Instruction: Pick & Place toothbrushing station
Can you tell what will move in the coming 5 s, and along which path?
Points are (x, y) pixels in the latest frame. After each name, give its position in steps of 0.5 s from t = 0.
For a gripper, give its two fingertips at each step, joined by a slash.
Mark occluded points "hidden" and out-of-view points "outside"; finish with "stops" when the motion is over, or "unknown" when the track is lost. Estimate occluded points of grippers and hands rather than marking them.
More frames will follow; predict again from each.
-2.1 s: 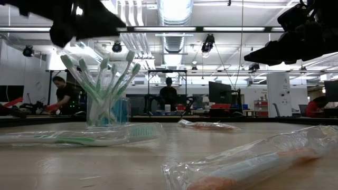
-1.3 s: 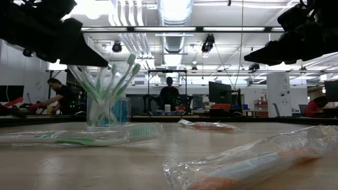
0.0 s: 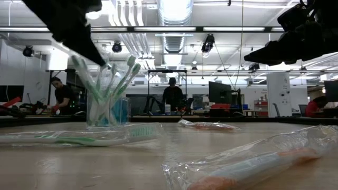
robot's left gripper: (103, 61)/(104, 60) (92, 39)/(98, 35) (91, 16)/(100, 9) (84, 6)/outside (88, 8)/outside (99, 33)/(107, 28) (110, 59)/(118, 55) (107, 81)/(116, 78) (110, 95)/(118, 92) (110, 101)/(118, 98) (112, 100)/(116, 99)

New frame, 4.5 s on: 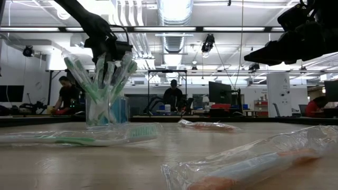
robot's left gripper: (110, 101)/(118, 98) (112, 100)/(116, 99) (115, 99)/(115, 99) (117, 98)/(117, 98) (120, 94)/(120, 94) (115, 89)/(120, 87) (108, 105)/(117, 104) (110, 108)/(114, 107) (114, 107)/(115, 106) (113, 103)/(114, 103) (109, 101)/(110, 101)

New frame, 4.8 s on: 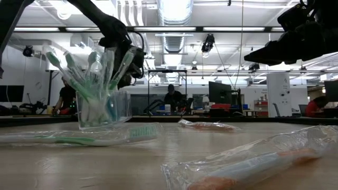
clear plastic organizer: (103, 108) (107, 108) (98, 106) (80, 105) (78, 108) (78, 108) (79, 109) (81, 110) stops
robot's left gripper: (109, 101)/(110, 101) (117, 102)/(118, 101) (109, 106)/(110, 106) (94, 102)/(95, 102) (102, 106)/(102, 106) (111, 108)/(111, 108) (113, 107)/(113, 107) (113, 106)/(114, 106) (112, 102)/(113, 101) (117, 72)/(119, 70) (125, 32)/(127, 30)

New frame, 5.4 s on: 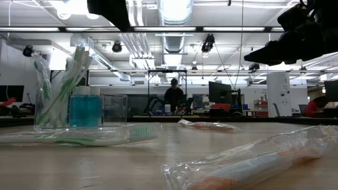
wrapped green and white toothbrush: (77, 137) (77, 137) (77, 137) (77, 137) (75, 137) (69, 137) (73, 101) (79, 57) (82, 21) (77, 17) (74, 18)
robot's left gripper: (124, 31)/(127, 27) (120, 12)/(122, 3) (131, 57)/(137, 53) (135, 91)/(138, 91) (137, 124)/(138, 123) (132, 135)/(132, 135) (146, 101)/(147, 100) (152, 18)/(153, 16) outside outside (101, 1)/(102, 0)

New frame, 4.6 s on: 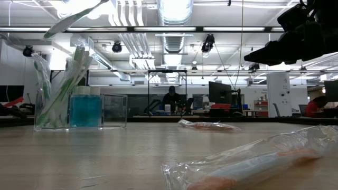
wrapped green and white toothbrush: (77, 17) (73, 18) (79, 15) (65, 6) (55, 9) (61, 31) (65, 51) (65, 58) (65, 70) (64, 81) (65, 82)
robot's left gripper: outside (101, 1)/outside outside outside outside (96, 4)/(96, 3) (88, 28)/(89, 27) (88, 25)/(88, 25) (85, 44)/(85, 44) (84, 47)/(84, 46) (84, 42)/(85, 37)

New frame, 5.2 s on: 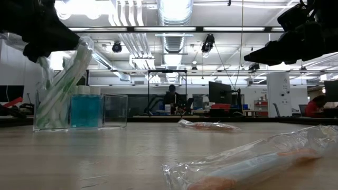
robot's left gripper: (82, 44)/(83, 39) (78, 43)/(79, 37) (70, 45)/(72, 35) (78, 24)/(79, 15) outside outside outside outside outside outside (25, 13)/outside

